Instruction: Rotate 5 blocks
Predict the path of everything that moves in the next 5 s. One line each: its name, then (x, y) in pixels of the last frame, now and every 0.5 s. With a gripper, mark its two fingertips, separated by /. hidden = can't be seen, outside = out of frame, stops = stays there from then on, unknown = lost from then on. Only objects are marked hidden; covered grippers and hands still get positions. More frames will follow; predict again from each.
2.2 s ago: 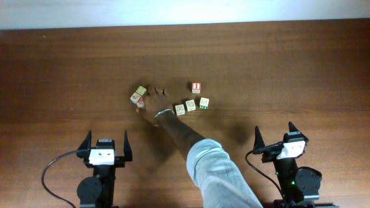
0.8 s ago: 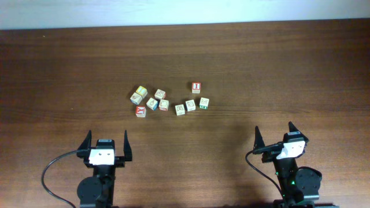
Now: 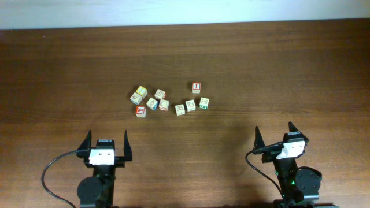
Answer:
wooden block with green side: (204, 103) (204, 103) (204, 103) (204, 103) (204, 103) (204, 104) (206, 108) (215, 123) stops
robot's left gripper: (91, 131)/(124, 131) (88, 132)/(121, 131) (92, 126)/(126, 128) (96, 65)/(129, 69) (110, 65)/(138, 65) (94, 69)/(124, 63) stops
robot's right gripper: (257, 127)/(287, 122) (258, 126)/(289, 122) (258, 120)/(290, 113) (240, 75)/(266, 71) (198, 91)/(212, 93) (199, 99)/(211, 100) (205, 109)/(210, 109) (212, 125)/(218, 125) (191, 99)/(204, 97) (180, 106)/(191, 102) (174, 105)/(185, 101)

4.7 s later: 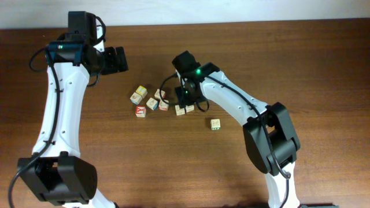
wooden block with round drawing: (190, 106) (189, 106) (187, 107) hidden hidden (204, 127) (204, 128) (205, 128) (210, 130) (213, 132) (213, 132)
plain wooden picture block: (180, 110) (180, 110) (177, 111) (177, 111) (177, 111) (177, 111) (177, 111) hidden hidden (195, 126) (195, 126)
robot's right gripper: (179, 103)/(191, 99) (184, 101)/(195, 98) (185, 109)/(196, 106) (191, 109)/(196, 107) (191, 125)/(195, 124) (198, 129)/(211, 128) (172, 110)/(185, 106) (181, 117)/(188, 115) (189, 132)/(204, 131) (163, 98)/(179, 98) (160, 104)/(172, 104)

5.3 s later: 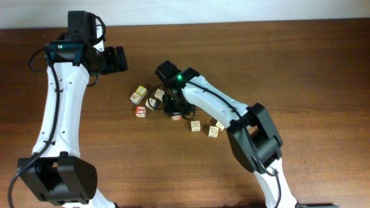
wooden block with red side: (176, 115) (186, 129) stops
wooden block with red and green sides: (160, 95) (160, 95) (160, 95) (160, 95) (160, 95) hidden hidden (168, 129) stops
robot's left gripper: (94, 69)/(124, 62) (94, 69)/(124, 62) (94, 69)/(124, 62) (94, 69)/(124, 62) (94, 69)/(124, 62) (94, 69)/(124, 62) (94, 69)/(124, 62) (94, 69)/(124, 63) (94, 69)/(124, 62) (144, 106)/(144, 106) (159, 127)/(159, 127)
robot's right gripper: (172, 114)/(178, 113) (178, 129)/(189, 128) (172, 83)/(190, 82) (168, 82)/(185, 80) (154, 89)/(169, 88) (153, 93)/(167, 93) (169, 116)/(175, 112) (173, 139)/(177, 129) (237, 86)/(250, 81) (238, 118)/(242, 119) (227, 136)/(227, 136)

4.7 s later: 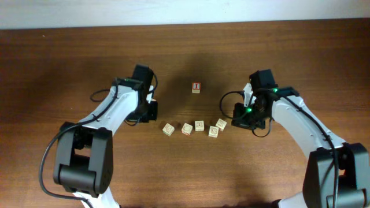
robot's left gripper: (147, 118)/(147, 118) (162, 128)/(162, 128) (166, 127)/(166, 127) (166, 127)/(166, 127) (166, 127)/(166, 127) (167, 125)/(167, 125) (163, 123)/(163, 123) (159, 119)/(159, 119) (159, 120)/(159, 120) (163, 127)/(163, 127) (169, 129)/(169, 129)
robot's right gripper: (233, 123)/(236, 124) (220, 133)/(220, 133) (195, 130)/(195, 130) (191, 124)/(191, 124) (190, 129)/(191, 129) (187, 132)/(187, 132) (190, 118)/(190, 118) (182, 120)/(182, 120) (183, 120)/(183, 120) (190, 134)/(190, 134) (187, 130)/(187, 130)

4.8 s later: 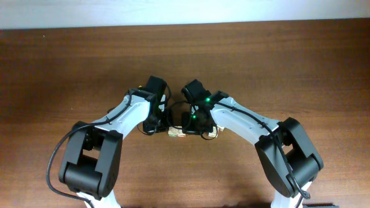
plain wooden picture block: hidden hidden (199, 121) (196, 126) (194, 127) stops
robot's left gripper: (168, 129)/(168, 129) (166, 123)/(166, 123) (153, 113)/(153, 113) (153, 113)/(153, 113) (153, 114)/(153, 114) (153, 114)/(153, 114) (153, 114)/(153, 114) (153, 114)/(153, 114) (153, 114)/(153, 114) (151, 109)/(151, 109) (150, 109)/(151, 109)
robot's right gripper: (187, 132)/(187, 132) (189, 126)/(189, 126) (210, 109)/(210, 109) (198, 120)/(198, 120) (202, 130)/(202, 130) (198, 125)/(198, 125) (190, 117)/(190, 117) (199, 114)/(199, 114) (196, 129)/(196, 129) (225, 128)/(225, 128) (213, 133)/(213, 133)

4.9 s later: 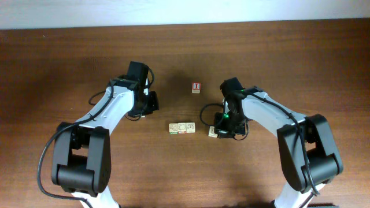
wooden block with green side: hidden hidden hidden hidden (220, 122) (216, 123) (208, 125) stops
wooden block with round drawing: (213, 132) hidden hidden hidden (199, 127) stops
robot's left gripper: (150, 109)/(150, 109) (150, 110)/(150, 109) (150, 110)/(150, 110) (150, 110)/(150, 110) (150, 111)/(150, 111) (150, 111)/(150, 111) (150, 111)/(150, 111) (150, 111)/(150, 111) (150, 111)/(150, 111) (150, 111)/(150, 111) (158, 123)/(158, 123)
robot's right gripper: (218, 136)/(218, 136) (205, 129)/(205, 129) (200, 138)/(200, 138) (204, 139)/(204, 139) (229, 120)/(230, 120) (218, 119)/(218, 119) (213, 123)/(213, 123) (212, 110)/(212, 110) (206, 118)/(206, 118) (202, 119)/(203, 119) (222, 122)/(222, 122)

